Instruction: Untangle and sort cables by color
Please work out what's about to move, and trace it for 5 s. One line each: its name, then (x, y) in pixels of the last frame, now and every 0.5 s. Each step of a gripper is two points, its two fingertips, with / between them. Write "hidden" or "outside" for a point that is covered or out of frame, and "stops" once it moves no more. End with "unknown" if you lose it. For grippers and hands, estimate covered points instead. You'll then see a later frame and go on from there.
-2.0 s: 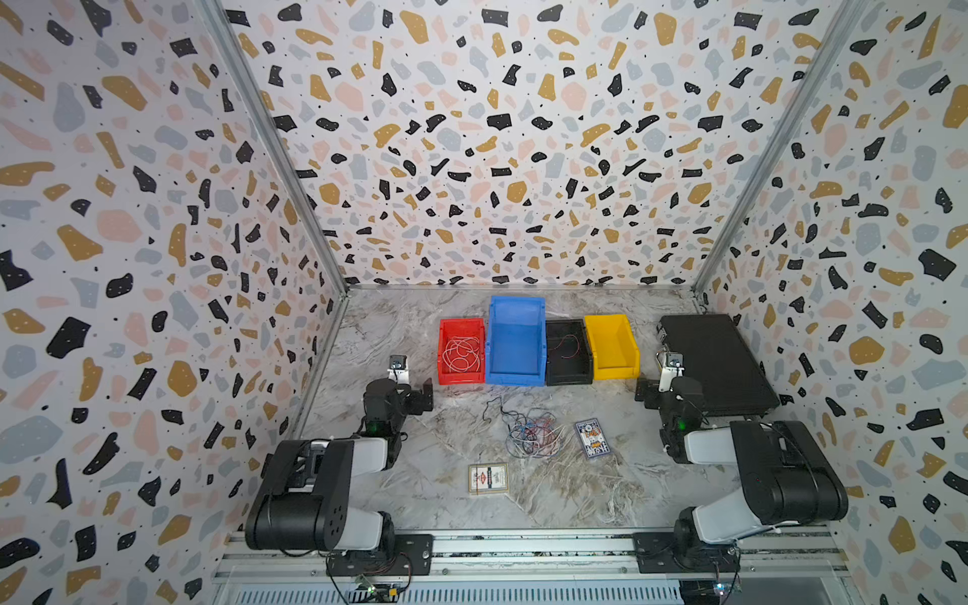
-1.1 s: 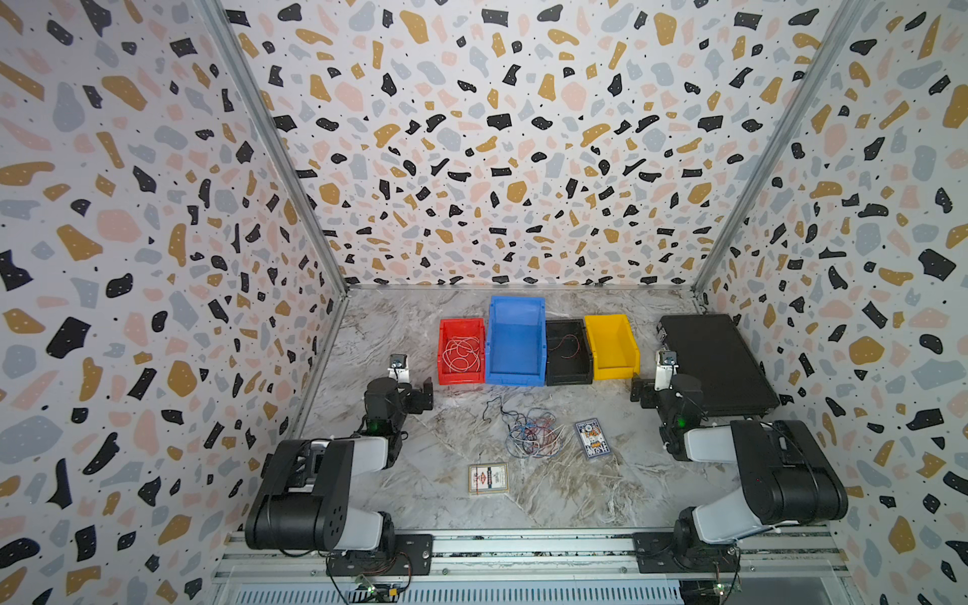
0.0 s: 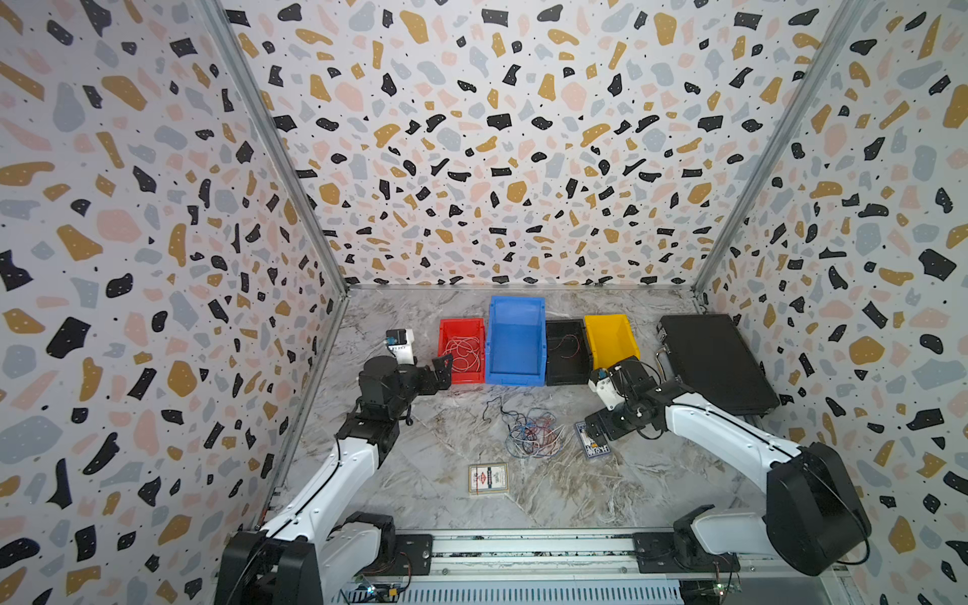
blue card box: (593, 439) (593, 439) (593, 439) (596, 438) (605, 440) (635, 424) (648, 425) (661, 426) (662, 427) hidden hidden
robot's right gripper: (588, 433)/(620, 418) (586, 448)/(616, 429) (582, 445)/(612, 427) (580, 444)/(607, 429) (591, 443)/(612, 433) (621, 424)/(645, 420) (642, 423)/(666, 422) (649, 426)/(676, 425) (647, 402)/(688, 401) (552, 437)/(572, 403) (509, 485)/(508, 442)

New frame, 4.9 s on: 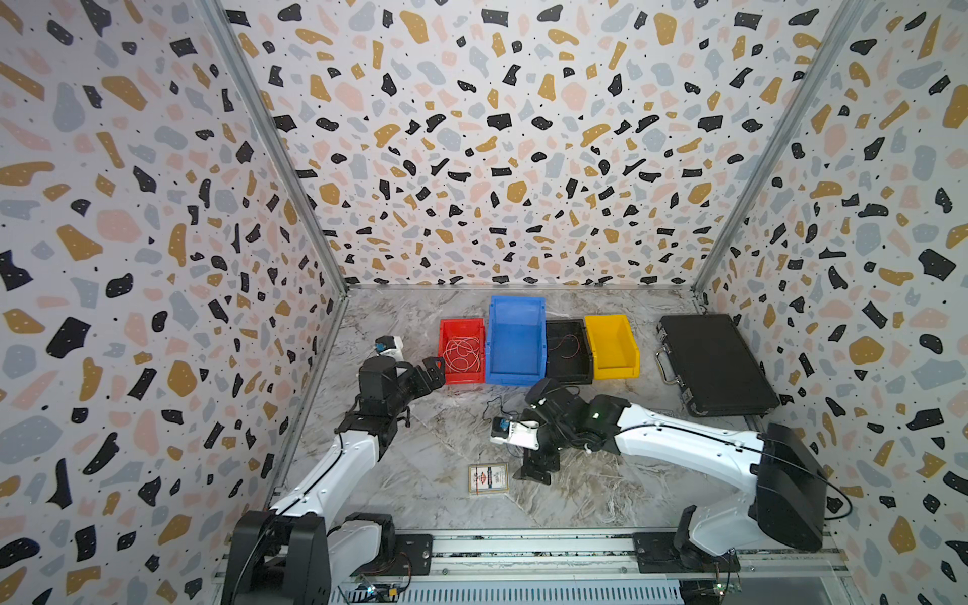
white and red card box: (487, 478) (487, 478) (487, 478) (487, 478) (505, 466) (595, 388) hidden (665, 425) stops
robot's right gripper: (516, 476)/(518, 433) (496, 500)/(491, 458) (495, 500)/(490, 462) (491, 489)/(488, 462) (507, 479)/(509, 451) (587, 404)/(607, 388) (649, 408)/(674, 404) (650, 426)/(674, 422) (653, 429)/(677, 424) (653, 428)/(683, 423) (654, 408)/(690, 404)

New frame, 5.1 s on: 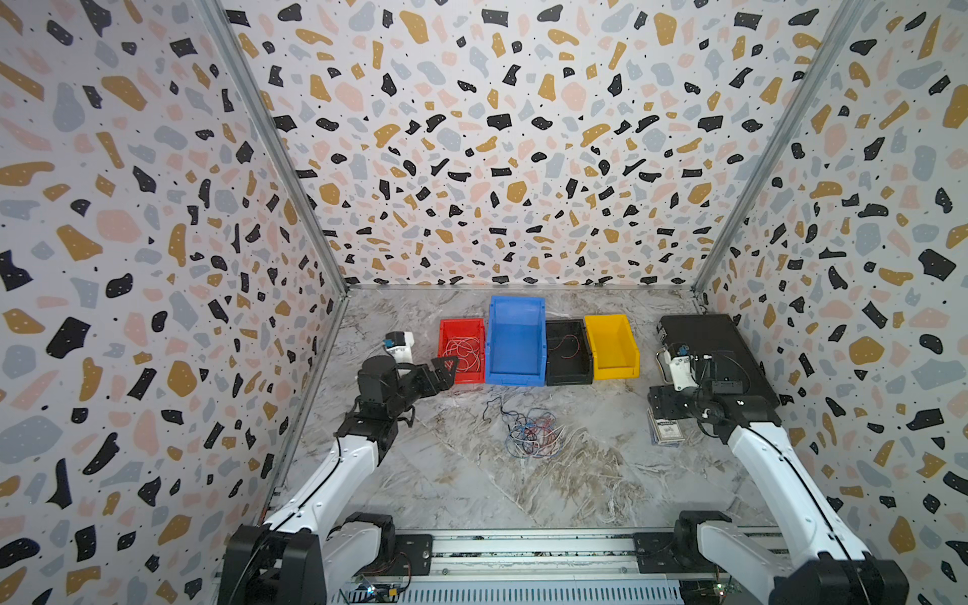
black cable: (511, 420) (511, 420) (511, 420) (511, 420) (511, 420) (511, 420) (511, 420) (511, 420) (511, 420) (511, 420) (535, 420)
robot's left gripper: (428, 366)/(456, 359) (488, 376)/(522, 386) (543, 408)/(569, 438) (548, 411)/(570, 438) (557, 421)/(568, 436) (560, 428)/(561, 430) (550, 404)/(553, 407) (548, 428)/(559, 444) (562, 440)/(571, 456) (567, 436)/(571, 444) (560, 430)/(560, 430)
robot's right gripper: (648, 398)/(682, 394) (598, 398)/(617, 395) (598, 398)/(616, 396) (608, 392)/(625, 390) (609, 392)/(625, 390) (609, 393)/(624, 391) (600, 394)/(614, 392) (590, 400)/(604, 397) stops

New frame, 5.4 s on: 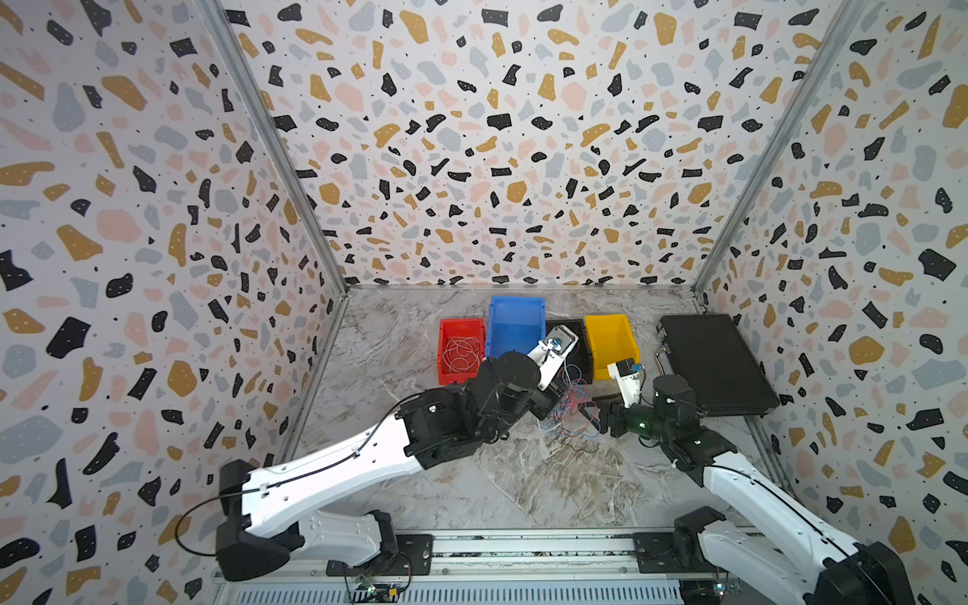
white cable: (563, 405) (545, 420) (536, 420) (529, 415) (508, 383) (453, 386) (484, 391) (499, 399) (498, 401) (493, 399) (487, 384)
red cable: (572, 405) (549, 420) (540, 419) (535, 414) (549, 396) (567, 394) (549, 429) (537, 439) stops
blue cable: (554, 414) (537, 425) (530, 425) (525, 424) (531, 405) (472, 403) (494, 419) (501, 426) (501, 428) (501, 428) (519, 424)
black cable: (554, 419) (536, 428) (529, 430) (524, 430) (534, 408) (496, 402) (496, 421) (503, 431) (504, 431) (504, 431) (518, 432)
robot's left gripper: (556, 358)/(556, 358) (534, 376)/(534, 376) (532, 376)/(532, 376) (526, 372)/(526, 372) (485, 355)/(485, 355) (427, 335)/(427, 335) (477, 358)/(477, 358) (499, 375)/(499, 375) (499, 374)/(499, 374) (495, 372)/(495, 372) (460, 359)/(460, 359)
robot's right gripper: (579, 406)/(592, 401) (572, 405)/(583, 393) (547, 427)/(553, 412) (545, 418)/(549, 412) (584, 397)/(585, 396) (625, 403)/(626, 402) (591, 426)/(603, 418) (551, 419)/(561, 409) (514, 435)/(523, 421) (502, 428)/(506, 424) (539, 426)/(540, 425)

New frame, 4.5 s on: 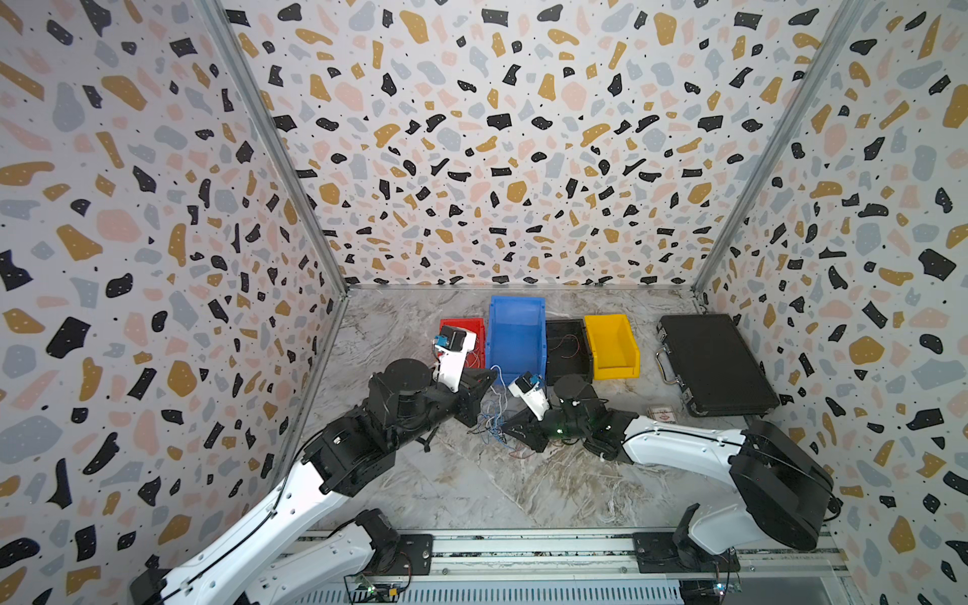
white cable: (493, 399) (487, 383) (493, 380) (461, 363) (470, 384) (464, 354) stops
blue cable: (501, 428) (520, 423) (548, 414) (531, 413) (508, 431) stops
black cable: (504, 431) (519, 433) (548, 433) (537, 428) (504, 428) stops
robot's left gripper: (494, 372)/(494, 372) (457, 357)/(457, 357) (443, 338)/(443, 338) (423, 328)/(423, 328) (456, 359)/(457, 359) (454, 297)/(454, 297) (446, 276)/(446, 276) (455, 287)/(455, 287) (460, 296)/(460, 296) (443, 332)/(473, 331) (424, 308)/(462, 304)
robot's right gripper: (503, 428)/(506, 423) (542, 427)/(543, 426) (564, 415)/(565, 414) (561, 416)/(566, 411) (566, 435)/(574, 428) (565, 432)/(574, 425) (572, 433)/(579, 427) (573, 434)/(579, 428) (573, 436)/(579, 430) (569, 440)/(577, 432) (543, 433)/(552, 425)

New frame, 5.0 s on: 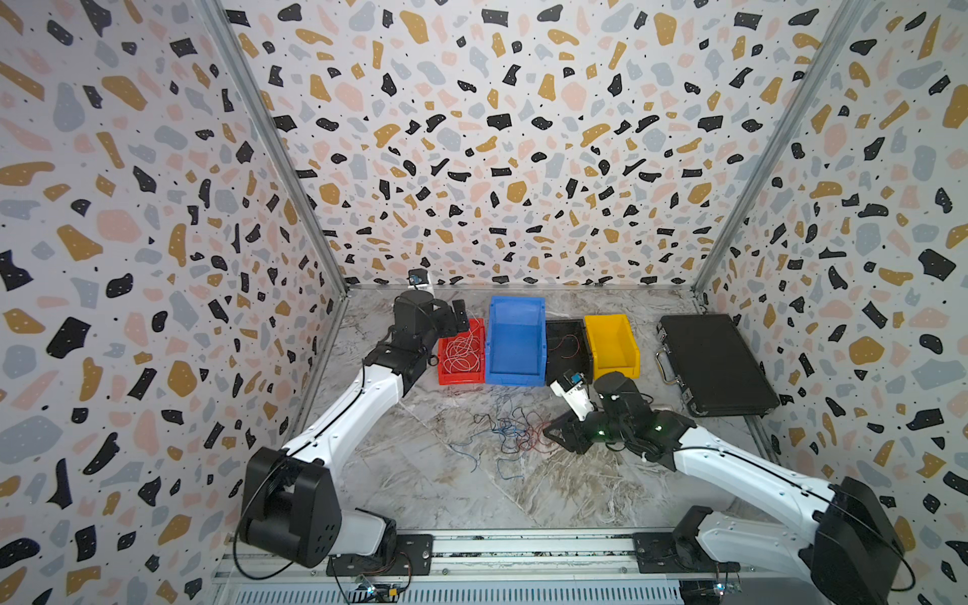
red cable: (537, 434) (537, 434) (537, 434) (537, 434) (541, 426) (541, 430) (541, 433) (540, 434) (539, 434) (513, 429) (496, 422)
blue cable: (508, 431) (508, 431) (510, 428) (517, 420) (548, 399) (548, 413) (548, 425) (543, 426) (543, 428) (541, 376) (535, 346)
black cable: (504, 428) (504, 428) (507, 430) (512, 432) (540, 426) (543, 433) (543, 439) (540, 439) (540, 439) (516, 434) (501, 427)
robot's left gripper: (424, 308)/(462, 304) (422, 356)/(459, 351) (427, 360)/(461, 355) (432, 362)/(465, 358) (454, 361)/(482, 364) (505, 394)/(529, 432) (513, 405)/(538, 437) (523, 405)/(547, 435) (530, 417)/(533, 421) (465, 418)/(467, 418) (452, 425)/(455, 425)
robot's right gripper: (543, 433)/(552, 425) (516, 444)/(527, 436) (509, 430)/(510, 429) (526, 385)/(527, 384) (555, 338)/(556, 336) (552, 368)/(553, 366) (551, 375)/(552, 373) (549, 377)/(550, 375) (558, 377)/(559, 375) (575, 340)/(576, 338) (574, 291)/(575, 290)

